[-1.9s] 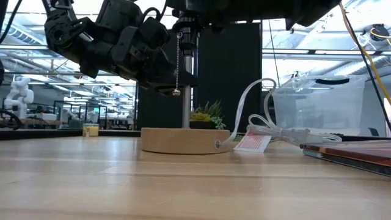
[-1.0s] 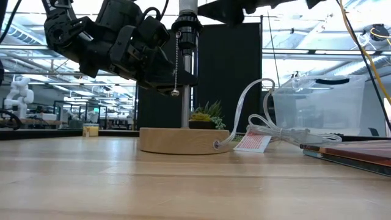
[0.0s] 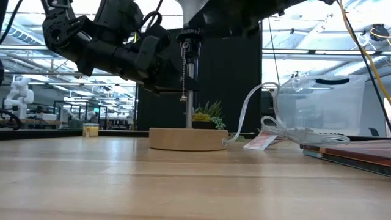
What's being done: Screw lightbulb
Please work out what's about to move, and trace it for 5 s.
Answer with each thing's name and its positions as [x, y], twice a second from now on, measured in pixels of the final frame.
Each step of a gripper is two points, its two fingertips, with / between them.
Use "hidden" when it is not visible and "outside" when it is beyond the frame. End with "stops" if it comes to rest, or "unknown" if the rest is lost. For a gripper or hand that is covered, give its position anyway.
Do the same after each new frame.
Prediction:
white lightbulb: [191, 4] [191, 5] [189, 5] [188, 5] [185, 4] [182, 2] [184, 2] [186, 2] stops
robot's right gripper: [191, 25]/[204, 34] [185, 12]/[204, 23] [180, 9]/[197, 21] [179, 7]/[190, 14] [180, 6]/[188, 12] [176, 6]/[178, 12] [186, 2]/[180, 12] [188, 1]/[181, 12] outside/[190, 12] [215, 3]/[208, 16] [220, 28]/[217, 39]

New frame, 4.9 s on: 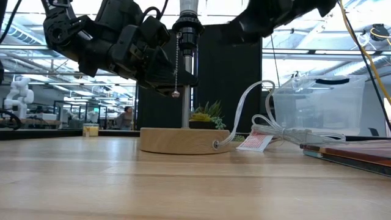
robot's right gripper: [221, 33]/[218, 43] [212, 0]/[213, 16] [193, 1]/[201, 18] [191, 3]/[199, 19] outside/[194, 9] outside/[188, 7] [183, 1]/[184, 11] [192, 4]/[186, 13] outside/[185, 9] outside/[186, 12] outside/[182, 15]

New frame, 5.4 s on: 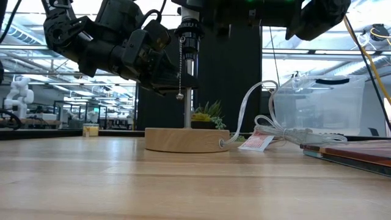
table lamp with wooden base: [188, 101] [187, 101] [186, 99] [182, 98] [180, 98] [182, 99] [185, 100] [188, 102] stops
robot's left gripper: [198, 86]/[197, 85] [198, 86]/[197, 85] [196, 84]/[195, 83] [194, 81]/[192, 80] [192, 79]/[190, 78] [194, 82]/[192, 80] [198, 85]/[197, 84] [199, 87]/[198, 86] [197, 90]/[198, 89] stops
robot's right gripper: outside/[179, 10] outside/[174, 6] outside/[178, 3] outside outside outside outside [194, 10]/[189, 26] [188, 20]/[193, 32] [181, 10]/[193, 24] [180, 11]/[189, 19]

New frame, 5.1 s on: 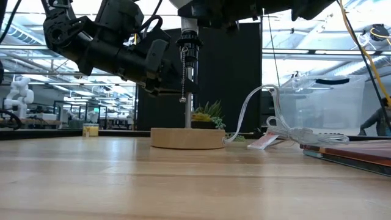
table lamp with wooden base: [189, 104] [189, 104] [189, 103] [186, 100] [184, 97] [182, 97] [181, 97] [183, 98] [185, 100] [187, 103] [188, 104]
white lightbulb: [189, 6] [186, 5] [189, 4] [193, 2] [195, 0] [195, 0] [193, 0] [190, 0] [189, 2] [190, 5] [190, 6]
robot's left gripper: [197, 91]/[197, 90] [197, 91]/[198, 90] [198, 89]/[198, 88] [196, 84]/[195, 83] [193, 80]/[191, 78] [193, 80]/[191, 78] [193, 79]/[191, 78] [194, 81]/[192, 80] [199, 85]/[198, 84] [197, 89]/[198, 89] [197, 90]/[197, 89]
robot's right gripper: [181, 13]/[188, 20] [179, 13]/[184, 18] [182, 11]/[183, 17] outside/[184, 6] outside outside outside outside outside/[202, 13] [205, 13]/[211, 23] [178, 14]/[192, 25]

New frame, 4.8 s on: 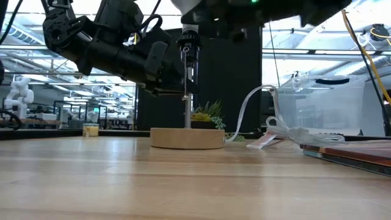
robot's right gripper: [184, 20]/[197, 30] [174, 10]/[187, 19] [176, 12]/[183, 19] [182, 11]/[183, 18] outside/[183, 1] outside outside outside/[185, 7] [185, 0]/[191, 14] [178, 6]/[188, 19] [179, 9]/[184, 15]

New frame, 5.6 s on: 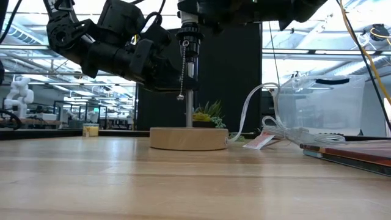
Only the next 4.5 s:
table lamp with wooden base: [189, 103] [186, 99] [185, 96] [187, 95] [188, 91] [186, 90] [182, 91] [182, 94] [191, 99] [191, 99]
white lightbulb: [189, 4] [192, 1] [195, 0] [197, 0] hidden hidden hidden hidden hidden hidden
robot's left gripper: [199, 85]/[199, 85] [198, 77]/[196, 75] [197, 80]/[194, 79] [200, 75]/[197, 74] [203, 72]/[201, 71] [196, 68]/[192, 66] [196, 61]/[191, 59] [195, 59]/[190, 58] [203, 64]/[198, 63] [205, 67]/[200, 66]
robot's right gripper: [179, 11]/[179, 17] outside/[179, 3] outside outside outside outside outside outside outside outside

